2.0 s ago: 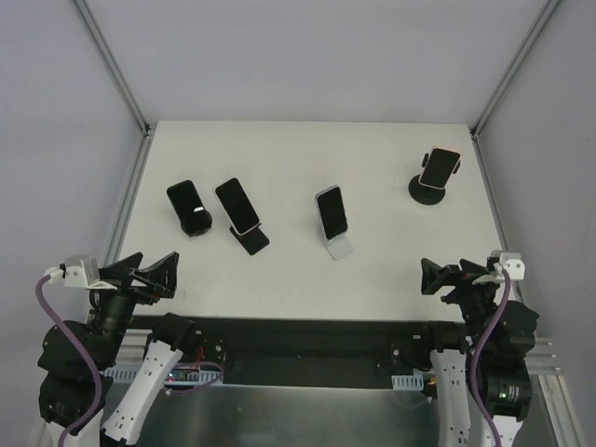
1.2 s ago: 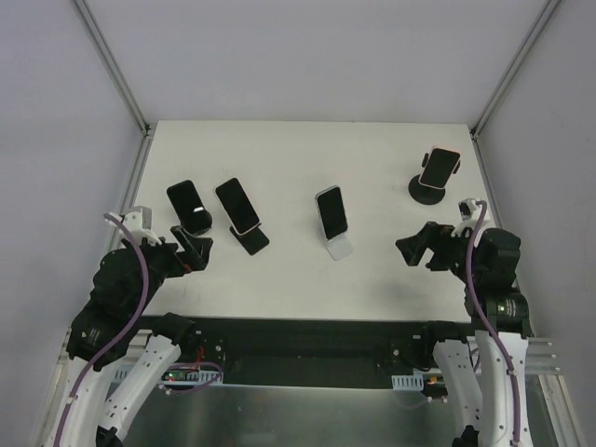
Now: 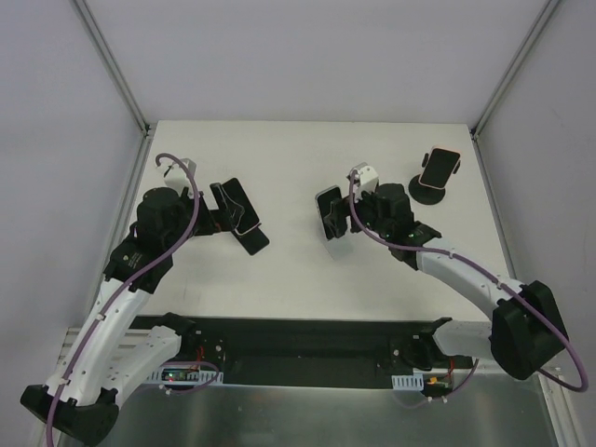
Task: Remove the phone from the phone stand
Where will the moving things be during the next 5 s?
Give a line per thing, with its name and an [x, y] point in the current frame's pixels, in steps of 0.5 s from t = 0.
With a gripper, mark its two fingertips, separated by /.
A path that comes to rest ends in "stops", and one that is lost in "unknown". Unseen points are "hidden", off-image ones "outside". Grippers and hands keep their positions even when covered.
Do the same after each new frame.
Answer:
phone with pale blue case: [332, 212] [332, 212] [332, 212] [332, 212] [333, 212] [344, 210] [377, 206] [387, 232] [395, 254] [393, 255] [390, 256]
robot's left gripper: [210, 210]/[242, 208] [218, 210]/[248, 208] [220, 210]/[250, 208] [221, 209]/[250, 208] [221, 210]/[250, 208] [221, 209]/[250, 208] [220, 209]/[250, 208] [222, 208]/[253, 209] [220, 206]/[250, 208] [219, 206]/[249, 209] [224, 207]/[254, 210]
robot's right gripper: [325, 218]/[350, 204] [321, 220]/[345, 206] [318, 218]/[343, 204] [318, 217]/[343, 204] [320, 216]/[342, 206] [325, 215]/[348, 204] [370, 209]/[396, 205] [389, 246]/[415, 245] [381, 254]/[406, 254] stops

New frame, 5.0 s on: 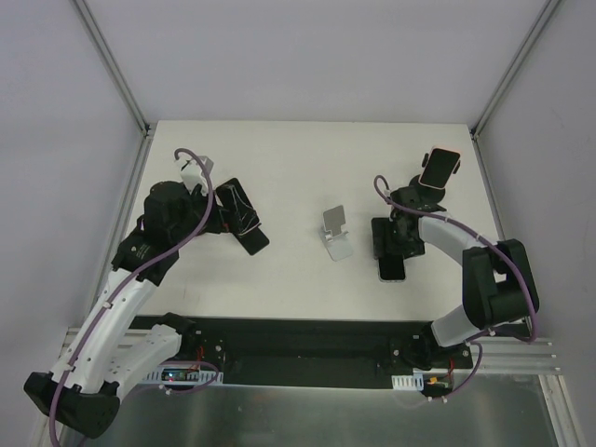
silver folding phone stand: [336, 233] [336, 233] [336, 233] [336, 233] [339, 233] [297, 169] [202, 141] [175, 150] [167, 156] stops
robot's left gripper: [225, 207]/[255, 211] [247, 200]/[274, 204] [298, 198]/[321, 206] [325, 214]/[337, 218] [333, 215]/[334, 215] [286, 159]/[288, 159] [183, 132]/[185, 131] [156, 139]/[158, 138] [152, 146]/[154, 145] [145, 153]/[167, 137] [161, 130]/[188, 116]
robot's right gripper: [377, 256]/[404, 255] [377, 248]/[407, 247] [384, 225]/[415, 219] [384, 238]/[413, 230] [382, 243]/[412, 235] [377, 247]/[404, 237] [372, 248]/[399, 239] [372, 244]/[398, 239] [369, 235]/[396, 232] [366, 233]/[393, 229] [365, 232]/[392, 226]

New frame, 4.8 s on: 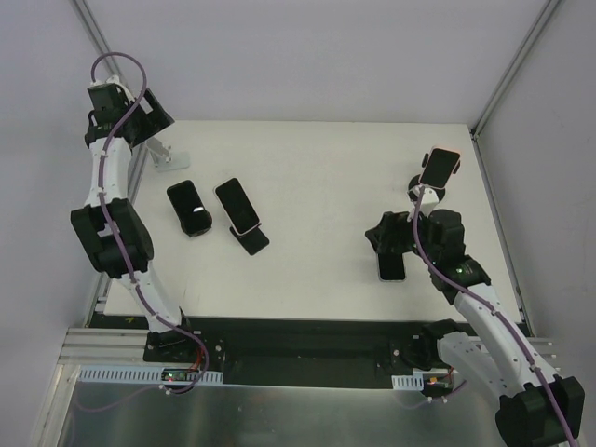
phone with cream case: [237, 206] [237, 206] [237, 206] [238, 206] [239, 205] [244, 201] [268, 203] [300, 222] [309, 229] stops
robot's left gripper: [148, 134]/[173, 119] [194, 160]/[221, 151] [206, 196]/[230, 188] [217, 188]/[232, 182] [227, 188]/[231, 187] [228, 184]/[230, 184] [254, 185]/[256, 185] [294, 205]/[296, 205] [302, 210]/[304, 210] stops
robot's right gripper: [367, 232]/[393, 227] [362, 240]/[386, 231] [356, 245]/[378, 235] [354, 243]/[375, 233] [351, 242]/[372, 233] [350, 242]/[371, 232] [339, 247]/[359, 233] [319, 244]/[342, 225] [306, 243]/[332, 226] [297, 238]/[323, 222] [295, 240]/[323, 225]

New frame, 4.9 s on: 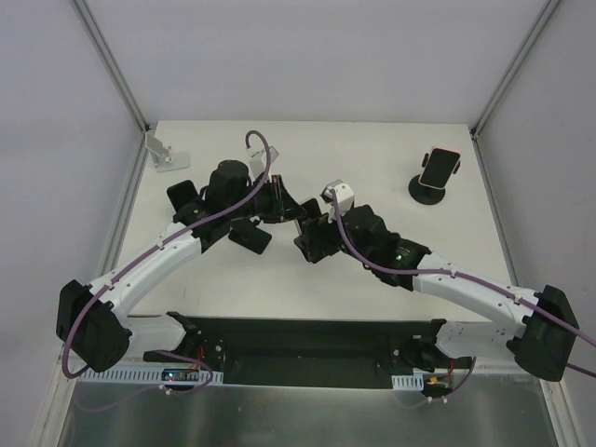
phone with cream case: [312, 230] [316, 232] [333, 242] [350, 254] [362, 263] [362, 260] [362, 257] stops
robot's left gripper: [305, 212]/[306, 212] [303, 208]/[310, 208] [290, 197]/[315, 200] [263, 183]/[293, 190] [259, 186]/[290, 193] [260, 187]/[291, 194] [260, 187]/[291, 194] [261, 187]/[291, 195] [261, 188]/[292, 195] [250, 187]/[281, 192] [220, 209]/[249, 207]
robot's right gripper: [295, 240]/[323, 224] [303, 241]/[326, 228] [317, 251]/[340, 240] [339, 258]/[363, 253] [349, 267]/[373, 264] [350, 262]/[374, 261] [349, 259]/[373, 258] [349, 258]/[374, 258] [347, 258]/[375, 258] [344, 244]/[374, 244] [343, 236]/[371, 232]

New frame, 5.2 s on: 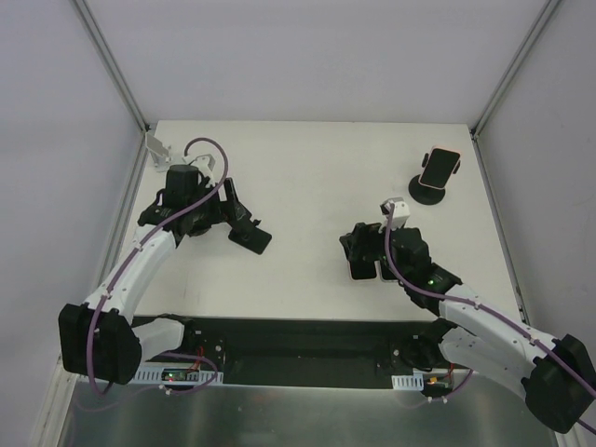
black folding phone stand: [247, 229] [248, 228] [246, 216] [242, 197] [218, 143] [203, 137] [208, 144] stops
robot's left gripper: [218, 214]/[244, 211] [232, 221]/[242, 220] [238, 217]/[240, 216] [240, 188]/[241, 188] [215, 133]/[215, 133] [196, 126]/[196, 126] [195, 139]/[202, 134] [178, 136]/[199, 122] [157, 171]/[185, 155] [158, 199]/[188, 183] [170, 207]/[199, 193]
robot's right gripper: [341, 237]/[369, 232] [343, 238]/[371, 233] [343, 239]/[370, 233] [346, 239]/[373, 233] [352, 241]/[380, 235] [353, 239]/[381, 233] [352, 239]/[380, 233] [353, 237]/[381, 231] [349, 240]/[377, 232] stops

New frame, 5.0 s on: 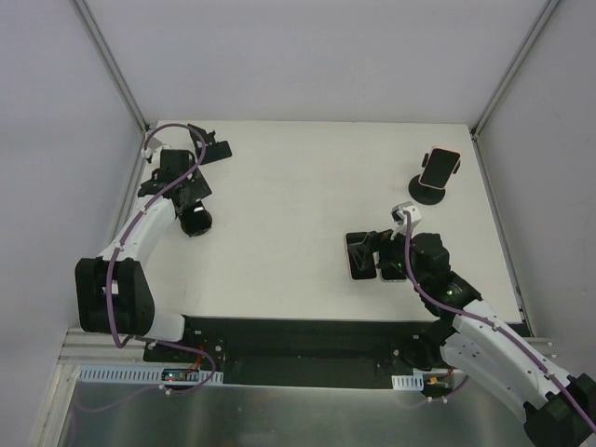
all-black phone: [189, 206] [189, 206] [189, 206] [188, 199] [224, 208] [280, 240] [314, 252] [327, 255] [330, 257] stops
robot's left gripper: [170, 207]/[199, 192] [170, 208]/[199, 193] [179, 209]/[198, 199] [176, 200]/[198, 190] [212, 205]/[235, 198] [273, 238]/[296, 234] [307, 248]/[329, 243] [320, 252]/[342, 249] [322, 256]/[345, 253] [322, 257]/[346, 254] [318, 250]/[349, 245]
robot's right gripper: [350, 245]/[376, 236] [350, 247]/[377, 238] [350, 247]/[377, 238] [350, 248]/[377, 239] [353, 245]/[380, 237] [369, 246]/[398, 242] [376, 251]/[406, 247] stops

